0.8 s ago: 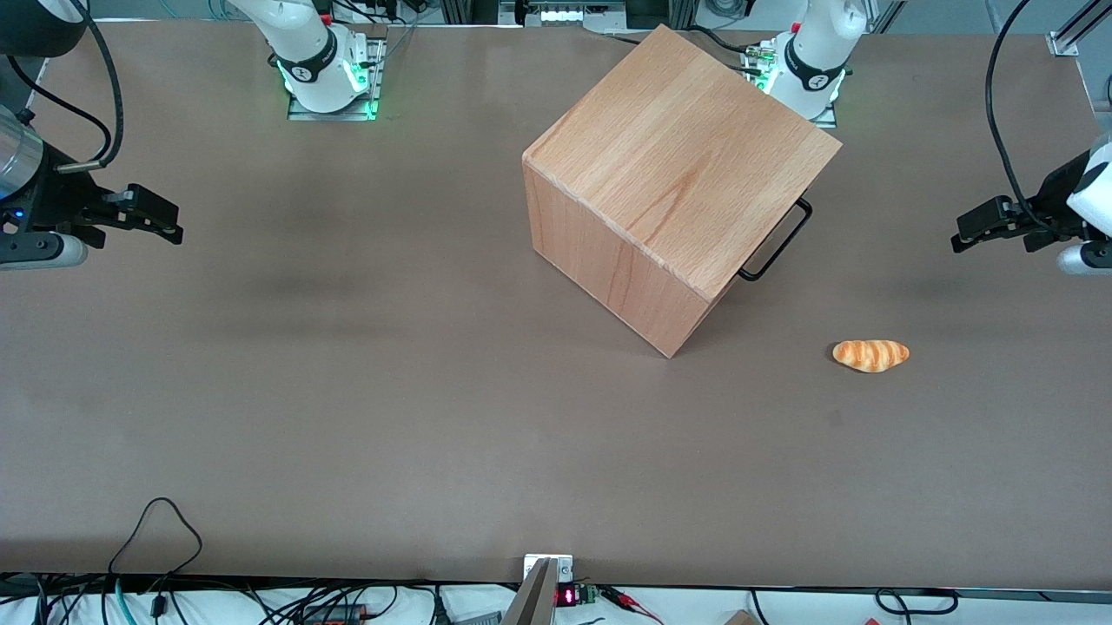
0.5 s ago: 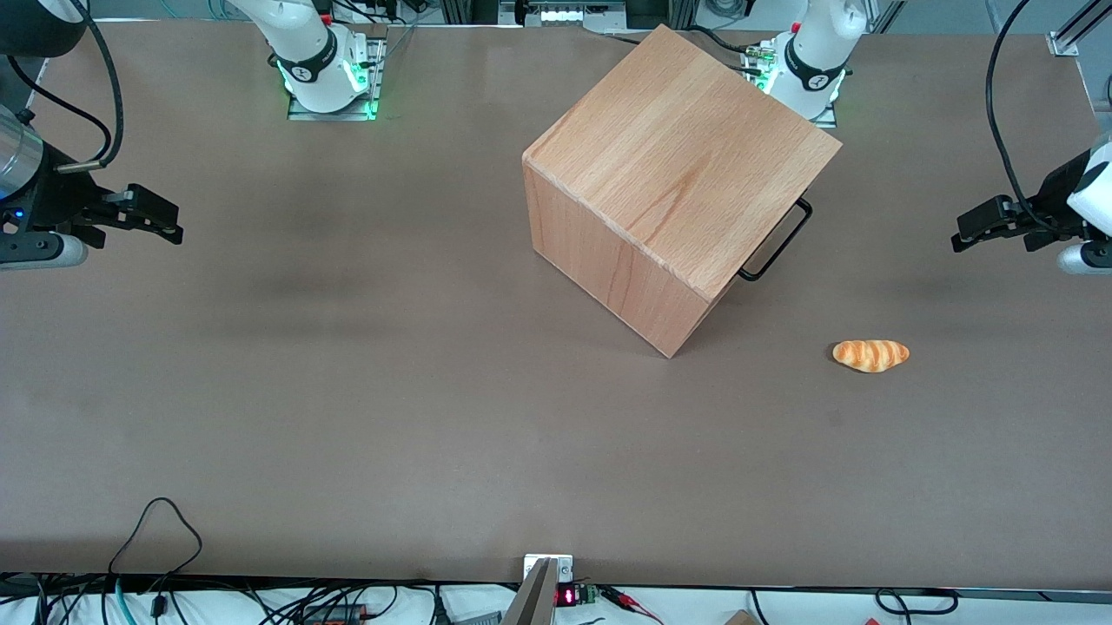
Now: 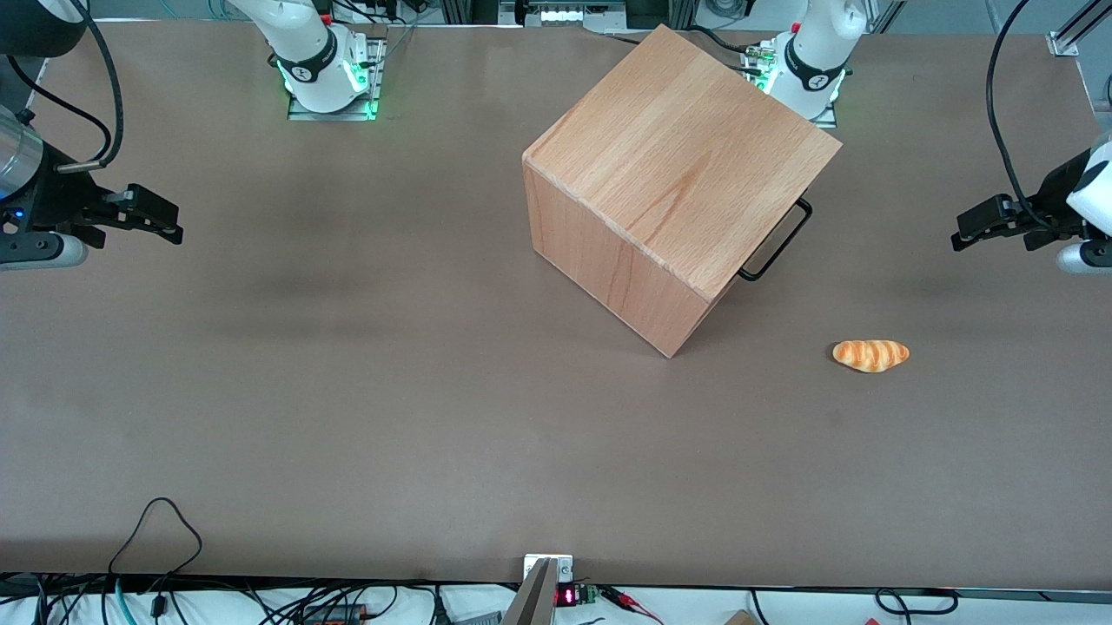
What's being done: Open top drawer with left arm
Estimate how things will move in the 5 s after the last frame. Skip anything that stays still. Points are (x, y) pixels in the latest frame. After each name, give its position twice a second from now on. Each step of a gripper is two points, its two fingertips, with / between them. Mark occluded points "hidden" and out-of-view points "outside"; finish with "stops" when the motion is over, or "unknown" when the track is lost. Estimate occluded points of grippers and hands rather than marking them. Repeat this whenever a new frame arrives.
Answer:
wooden top drawer with black handle: (692, 191) (692, 191) (692, 191) (692, 191) (692, 191) (692, 191) (692, 191) (692, 191) (763, 243) (783, 258) (804, 273)
gripper: (958, 243)/(1026, 243) (956, 242)/(1024, 242) (885, 247)/(944, 251) (822, 244)/(876, 261) (800, 243)/(851, 265) (777, 240)/(824, 266) (777, 248)/(822, 278) (772, 253)/(816, 284) (841, 303)/(893, 325) (900, 323)/(956, 340) (925, 331)/(986, 351)

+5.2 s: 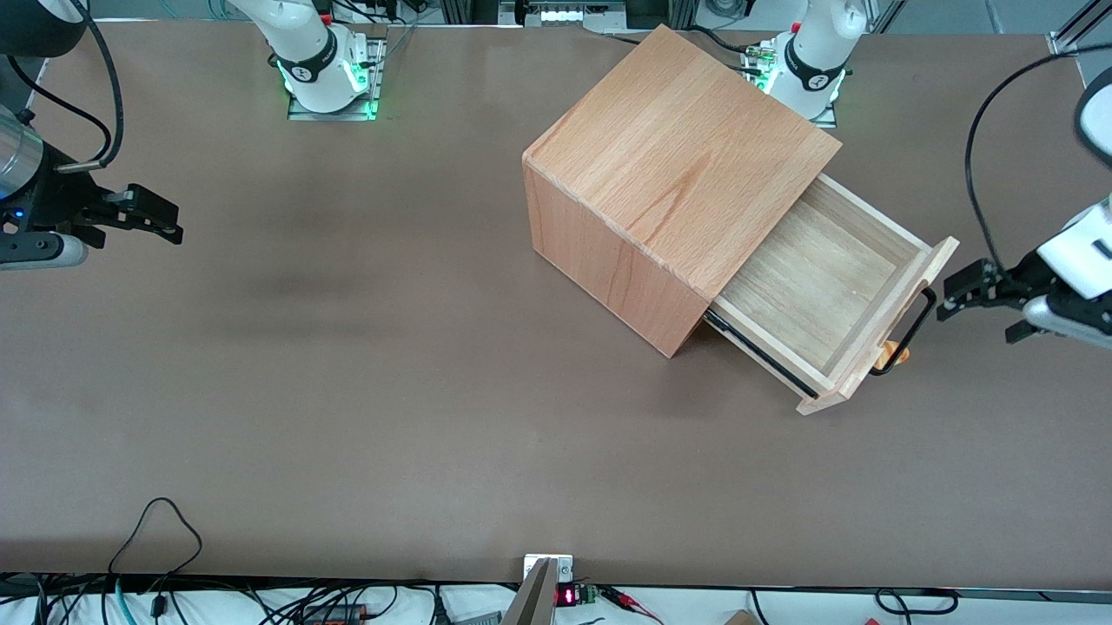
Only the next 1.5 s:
gripper: (943, 314)/(1007, 335) (980, 238)/(1051, 246) (983, 223)/(1053, 225) unknown

